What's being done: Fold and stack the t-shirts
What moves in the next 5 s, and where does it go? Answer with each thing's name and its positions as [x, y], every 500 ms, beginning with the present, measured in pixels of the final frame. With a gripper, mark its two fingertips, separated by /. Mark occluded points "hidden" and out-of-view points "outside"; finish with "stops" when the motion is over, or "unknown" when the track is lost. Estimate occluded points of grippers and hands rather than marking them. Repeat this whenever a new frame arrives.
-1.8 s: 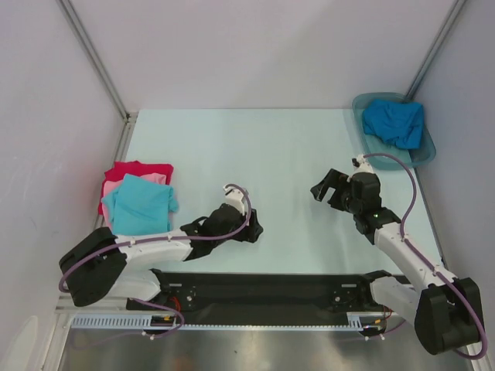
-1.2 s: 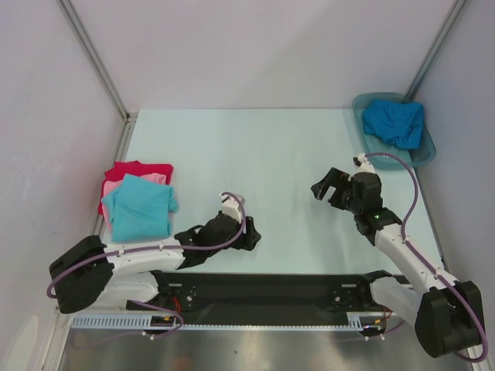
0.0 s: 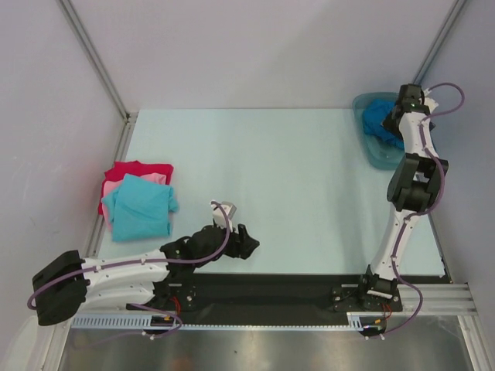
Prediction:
dark blue t-shirt: [394, 123] [393, 122] [392, 122] [391, 121] [386, 125] [379, 130] [369, 131] [325, 113] [313, 177] [294, 211] [291, 214]
teal plastic bin: [393, 130] [393, 130] [393, 130] [393, 130] [392, 130] [391, 131] [387, 132] [382, 134] stops
robot's left gripper: [243, 236]/[258, 242] [239, 239]/[255, 244] [234, 240]/[250, 245] [234, 240]/[250, 245] [235, 240]/[251, 244] [239, 199]/[259, 202] [230, 170]/[248, 170] [239, 191]/[255, 191] stops
robot's right gripper: [390, 131]/[409, 146] [385, 142]/[404, 156] [383, 136]/[399, 149] [390, 140]/[392, 143] [386, 135]/[386, 135] [375, 109]/[375, 109] [357, 115]/[357, 115] [334, 85]/[334, 85] [313, 138]/[313, 138] [266, 206]/[266, 206] [264, 198]/[286, 200]

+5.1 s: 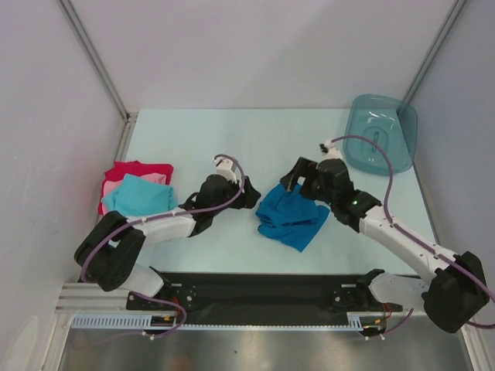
teal plastic bin: [381, 134] [381, 134] [384, 133] [389, 132] [392, 131] stops
robot's left gripper: [243, 192]/[260, 194] [249, 202]/[266, 206] [240, 210]/[257, 216] [235, 209]/[253, 215] [234, 210]/[252, 215] [235, 211]/[252, 217] [233, 213]/[250, 219] [234, 214]/[252, 220] [240, 216]/[258, 222] [242, 217]/[260, 222] [246, 224]/[263, 228]
robot's right gripper: [282, 180]/[302, 186] [297, 159]/[313, 169] [300, 143]/[315, 154] [319, 143]/[333, 154] [331, 141]/[344, 153] [328, 132]/[341, 143] [329, 122]/[341, 133] [334, 119]/[346, 132] [306, 119]/[320, 131] [314, 180]/[330, 191] [307, 213]/[323, 222]

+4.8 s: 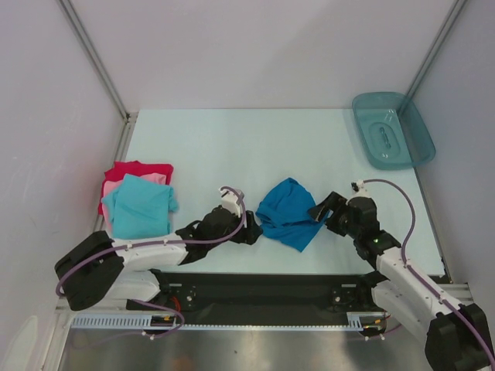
robot's right gripper: [309, 210]/[325, 219] [303, 214]/[318, 221] [297, 209]/[311, 215] [296, 202]/[310, 208] [299, 206]/[314, 211] [302, 208]/[312, 211] [302, 203]/[304, 204] [299, 198]/[304, 199] [299, 198]/[306, 200] [305, 194]/[313, 196] [309, 195]/[309, 195]

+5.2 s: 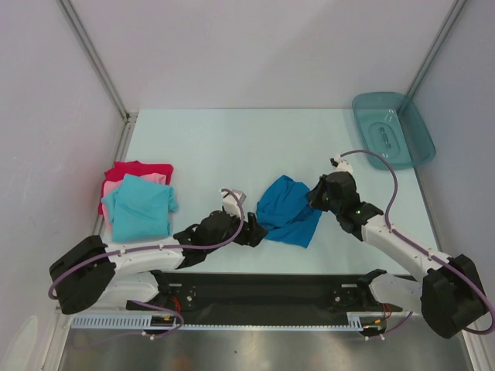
dark blue t-shirt: [288, 212] [290, 198] [264, 193] [224, 189] [222, 191] stops
robot's left gripper: [251, 225]/[267, 230] [251, 225]/[267, 230] [252, 227]/[268, 234] [249, 229]/[265, 236] [246, 230]/[263, 236] [203, 194]/[224, 191] [189, 212]/[208, 205] [191, 208]/[209, 200] stops
robot's right gripper: [308, 195]/[308, 195] [278, 137]/[278, 137] [211, 149]/[211, 149] [187, 146]/[199, 151] [238, 148]/[255, 150] [271, 206]/[290, 208] [252, 217]/[270, 216] [232, 220]/[251, 216] [223, 219]/[242, 214] [222, 222]/[241, 217] [226, 217]/[231, 216]

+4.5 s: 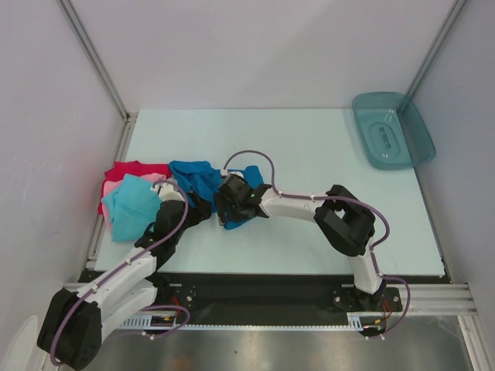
dark blue t-shirt: [219, 191] [220, 189] [221, 187] [232, 187] [252, 188] [266, 190] stops
robot's left gripper: [192, 209]/[209, 202] [192, 209]/[209, 202] [192, 209]/[209, 202] [194, 209]/[210, 203] [195, 209]/[211, 203] [196, 211]/[212, 206] [202, 214]/[219, 209] [219, 218]/[236, 217] [221, 219]/[238, 218] [221, 217]/[238, 216] [220, 216]/[237, 215]
robot's right gripper: [221, 222]/[240, 217] [227, 217]/[231, 216] [238, 207]/[238, 207] [287, 157]/[287, 157] [314, 189]/[314, 189] [336, 203]/[336, 203] [320, 178]/[338, 189] [282, 184]/[299, 190] [258, 189]/[275, 193] [259, 189]/[275, 193] [263, 188]/[279, 192]

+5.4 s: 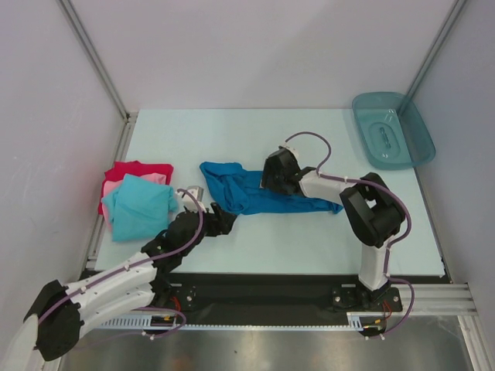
robot's left gripper: [218, 215]/[235, 214] [216, 215]/[234, 214] [216, 214]/[233, 214] [217, 216]/[234, 216] [220, 182]/[241, 179] [237, 160]/[257, 158] [232, 176]/[251, 176] [238, 178]/[239, 178] [234, 158]/[234, 158] [211, 137]/[211, 137] [191, 161]/[191, 161]
robot's right gripper: [262, 185]/[277, 189] [265, 186]/[278, 189] [270, 188]/[270, 188] [289, 172]/[289, 172] [296, 154]/[296, 154] [302, 160]/[302, 160] [301, 159]/[301, 159] [301, 161]/[301, 161] [301, 159]/[301, 159] [314, 133]/[314, 133] [324, 139]/[324, 139]

